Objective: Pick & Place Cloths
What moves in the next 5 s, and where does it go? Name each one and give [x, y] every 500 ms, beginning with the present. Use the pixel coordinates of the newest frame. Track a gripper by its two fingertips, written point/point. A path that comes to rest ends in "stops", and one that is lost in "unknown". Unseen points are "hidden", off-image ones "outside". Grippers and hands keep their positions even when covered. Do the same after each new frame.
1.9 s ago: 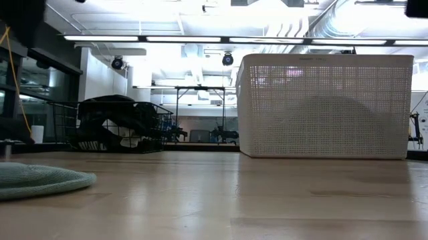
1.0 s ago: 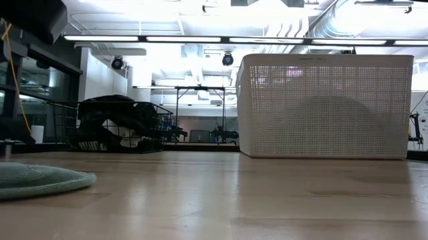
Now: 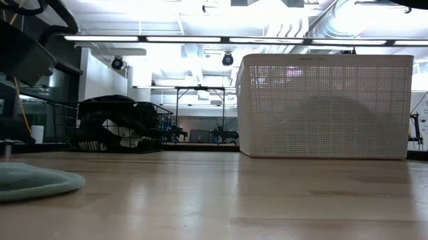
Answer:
green cloth: [25, 183] [21, 183] [28, 172] [87, 13] [183, 7] [236, 5] [250, 4] [254, 2] hidden [309, 4] hidden
robot's left gripper: outside outside outside [117, 1]/outside outside outside outside outside outside outside outside

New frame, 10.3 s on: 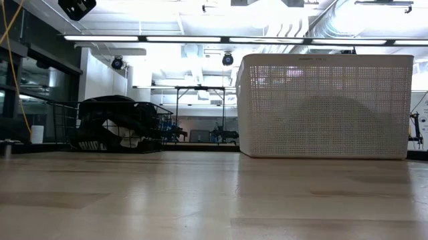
robot's left gripper: outside outside outside outside outside outside outside outside outside outside [83, 1]/outside
robot's right gripper: outside outside outside outside outside outside outside outside outside outside outside/[347, 10]

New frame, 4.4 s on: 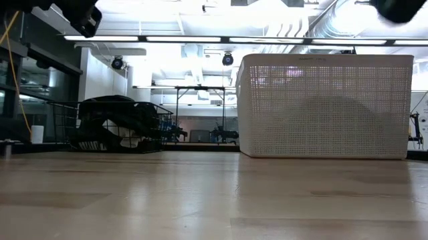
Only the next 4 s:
robot's left gripper: outside outside [79, 7]/outside [85, 25]/outside [92, 31]/outside [88, 31]/[52, 3] [63, 38]/[8, 8] stops
robot's right gripper: outside outside/[344, 3] outside/[353, 18] [368, 12]/[356, 28] [371, 35]/[359, 51] [356, 46]/[347, 60] stops

